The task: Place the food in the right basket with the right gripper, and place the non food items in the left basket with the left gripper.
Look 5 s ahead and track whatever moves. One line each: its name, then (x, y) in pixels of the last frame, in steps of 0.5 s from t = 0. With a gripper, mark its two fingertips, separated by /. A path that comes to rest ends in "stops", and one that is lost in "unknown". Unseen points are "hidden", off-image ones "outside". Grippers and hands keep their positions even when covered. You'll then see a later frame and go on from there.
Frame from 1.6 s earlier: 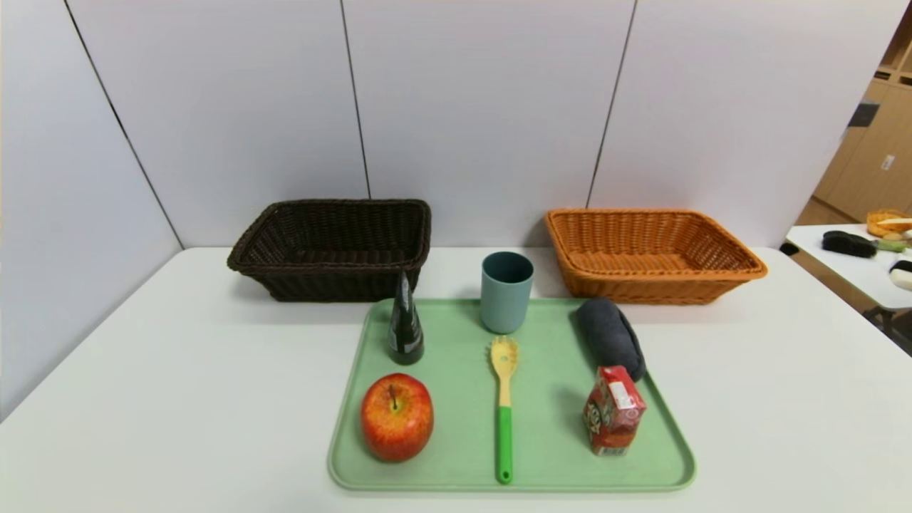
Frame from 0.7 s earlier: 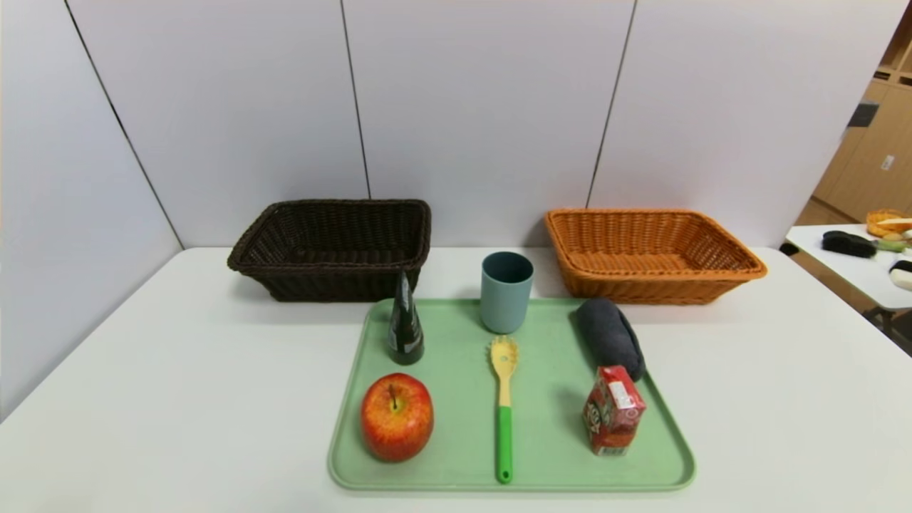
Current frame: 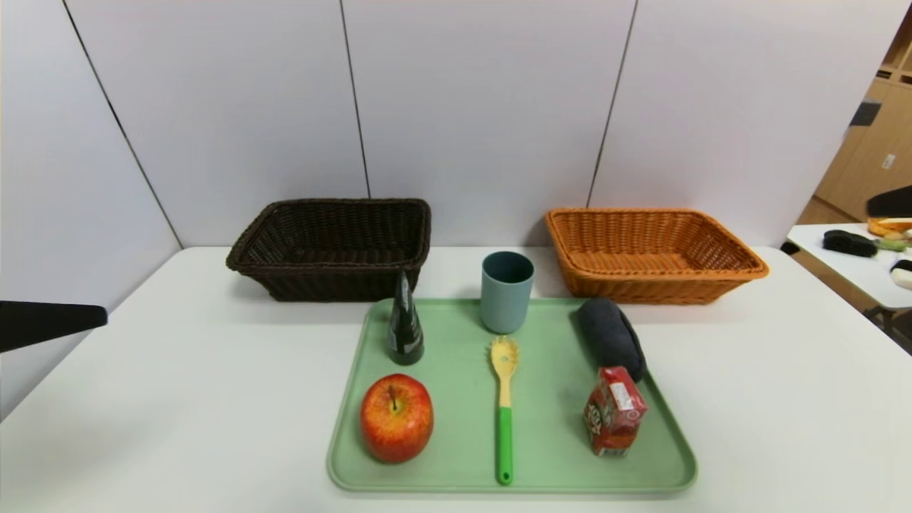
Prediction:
red juice carton: (613, 410) (613, 410) (613, 410) (613, 410) (612, 411) (611, 404) (618, 359) (629, 266) (633, 210) (617, 254) (616, 256)
robot's left gripper: (16, 343)/(101, 317) (95, 353)/(177, 337) (102, 361)/(184, 346) (105, 362)/(186, 348) (108, 365)/(190, 351) (109, 365)/(190, 351) (108, 364)/(190, 350) (116, 362)/(196, 350) (122, 362)/(202, 350) stops
robot's right gripper: (866, 217)/outside (635, 368)/(732, 368) (582, 417)/(675, 407) (571, 415)/(657, 409) (563, 416)/(634, 414) (591, 419)/(611, 418) (593, 316)/(612, 319) (646, 147)/(660, 153) (623, 210)/(635, 215) (607, 225)/(639, 237) (574, 133)/(621, 155)

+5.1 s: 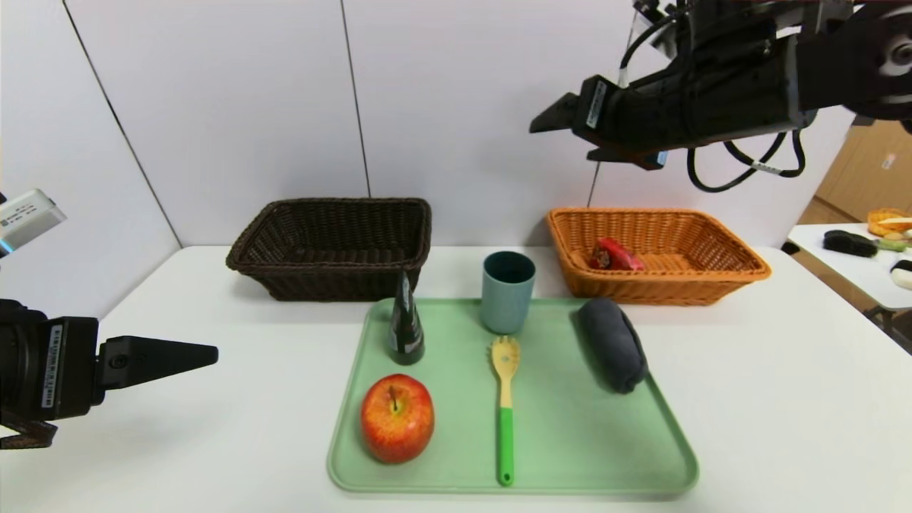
red apple: (396, 418) (396, 418) (396, 418) (396, 418) (396, 418) (396, 418) (396, 418) (395, 406) (392, 371) (424, 312) (522, 268)
robot's left gripper: (126, 367)/(207, 355) (117, 383)/(198, 370) (99, 410)/(180, 399) (85, 423)/(166, 415) (81, 432)/(162, 424) (81, 438)/(162, 432) (83, 439)/(164, 433) stops
robot's right gripper: (538, 131)/(593, 156) (415, 300)/(509, 326) (365, 389)/(466, 392) (353, 417)/(450, 410) (356, 416)/(447, 402) (350, 421)/(438, 406) (353, 429)/(437, 413) (362, 423)/(429, 410) (362, 409)/(424, 400) (382, 230)/(446, 249) (579, 84)/(611, 120)

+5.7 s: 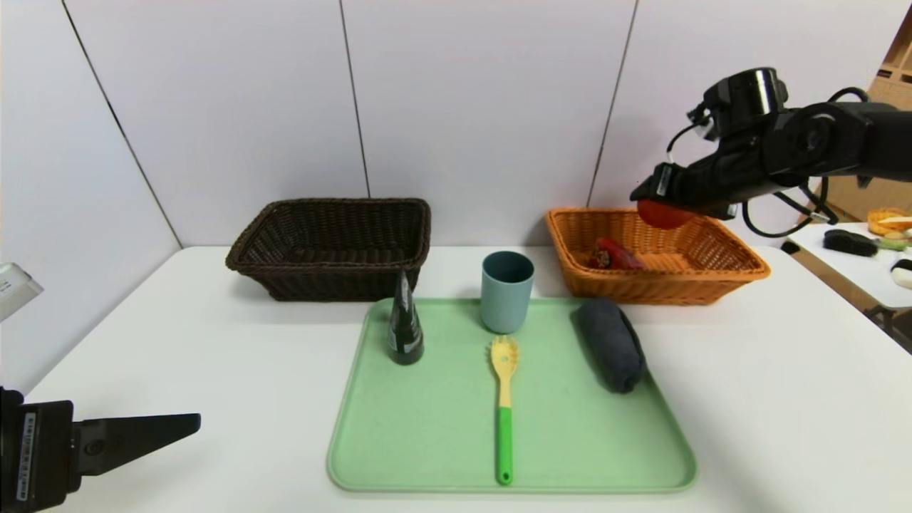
red apple: (665, 204) (657, 231) (646, 241) stops
robot's left gripper: (108, 428)/(188, 420) (110, 428)/(190, 420) (107, 429)/(187, 421) (108, 408)/(187, 399) (200, 349)/(280, 342) (362, 306)/(448, 298) (367, 314)/(449, 315) (368, 324)/(447, 327) (371, 318)/(442, 317) (382, 322)/(437, 322) (400, 321)/(416, 321)
robot's right gripper: (641, 199)/(682, 210) (636, 226)/(678, 236) (635, 218)/(685, 231) (640, 149)/(696, 165) (664, 134)/(730, 149) (671, 180)/(738, 193) (669, 215)/(735, 222) (672, 225)/(738, 232) (674, 243)/(741, 248) (680, 252)/(748, 256) (684, 261)/(752, 262)

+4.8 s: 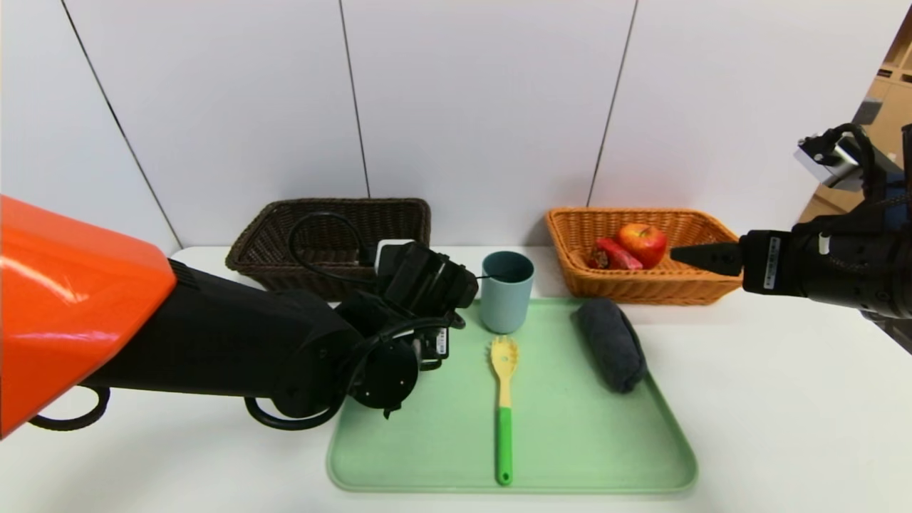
black cosmetic tube: hidden hidden (407, 265) (306, 168) (279, 187) (290, 227) (292, 237) (293, 237) (293, 237) hidden hidden
robot's left gripper: (392, 322)/(423, 322) (410, 317)/(426, 317) (409, 266)/(426, 263) (280, 141)/(295, 135) (265, 169)/(278, 165) (283, 218)/(294, 216) (286, 225)/(297, 223) (279, 224)/(305, 218) (273, 192)/(320, 181) (384, 256)/(459, 251) (444, 354)/(542, 357)
robot's right gripper: (683, 257)/(751, 260) (685, 266)/(753, 267) (685, 271)/(753, 272) (681, 271)/(748, 272) (677, 274)/(744, 275) (676, 276)/(744, 277) (674, 278)/(741, 279) (673, 280)/(740, 280) (674, 280)/(741, 281) (673, 284)/(741, 285) (665, 287)/(731, 288)

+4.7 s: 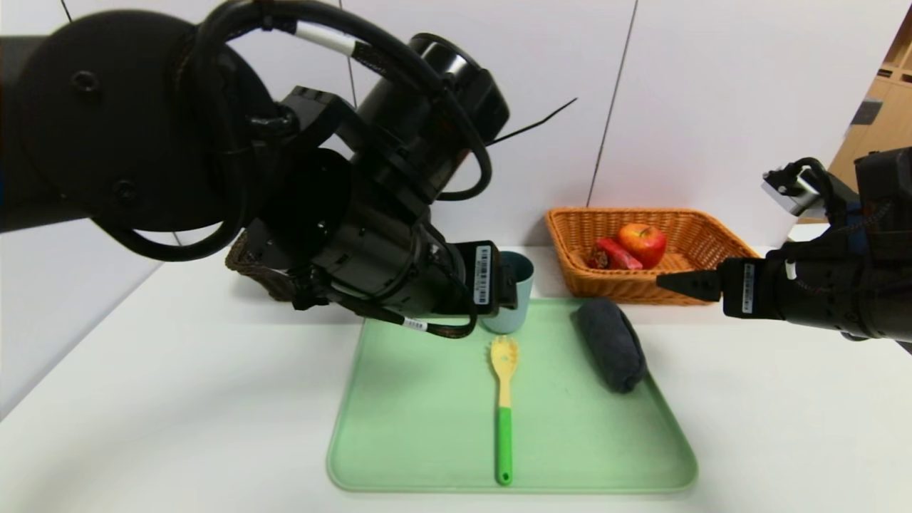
green-handled pasta spoon: (504, 406) (504, 406) (504, 406) (504, 406) (504, 406) (504, 406) (505, 407) (519, 398) (557, 371) (511, 211) (381, 125)
robot's left gripper: (419, 302)/(507, 300) (460, 374)/(553, 382) (467, 385)/(552, 398) (469, 399)/(549, 418) (472, 400)/(550, 417) (471, 402)/(549, 419) (491, 409)/(525, 417) (509, 411)/(515, 412) (549, 401)/(555, 401) (558, 212)/(564, 210) (381, 139)/(384, 136)
robot's right gripper: (669, 283)/(735, 283) (665, 294)/(731, 296) (664, 306)/(730, 307) (665, 316)/(731, 317) (666, 322)/(732, 323) (670, 322)/(736, 322) (671, 327)/(738, 326) stops

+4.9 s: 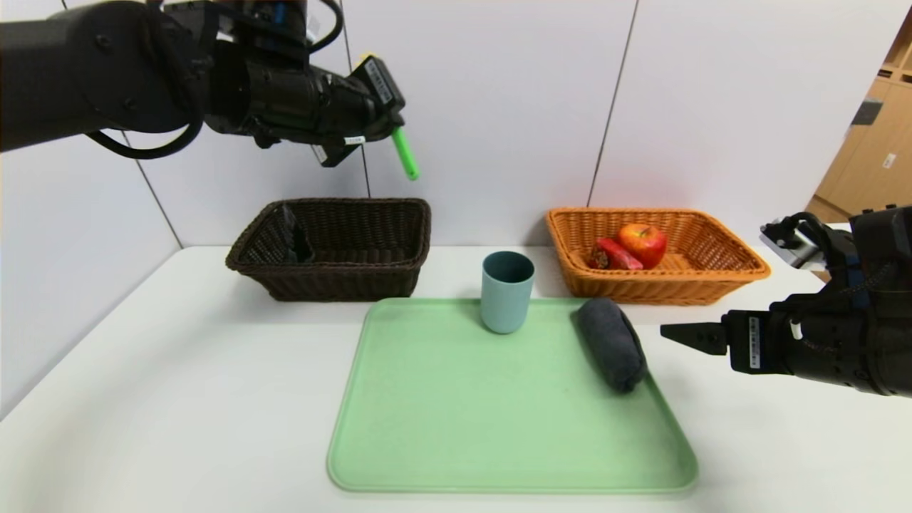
green-handled pasta spoon: (388, 114) (344, 190) (339, 218) (345, 254) (346, 266) stops
dark gray rolled towel: (611, 343) (611, 343) (611, 343) (611, 343) (611, 343) (611, 343) (611, 343) (611, 343) (608, 341) (573, 280) (517, 180)
robot's left gripper: (396, 127)/(400, 124) (345, 198)/(348, 196) (336, 227)/(345, 220) (323, 231)/(355, 208) (305, 205)/(349, 175) (265, 198)/(328, 178) (234, 230)/(305, 211) (229, 229)/(300, 210) (229, 230)/(300, 211) (228, 232)/(299, 213) (218, 256)/(292, 237)
robot's right gripper: (672, 332)/(739, 331) (669, 333)/(736, 332) (658, 316)/(723, 315) (649, 307)/(714, 306) (615, 297)/(681, 294) (605, 330)/(673, 324) (584, 332)/(649, 325) (584, 336)/(629, 333) (604, 338)/(610, 338) (606, 324)/(612, 325) (566, 166)/(571, 168)

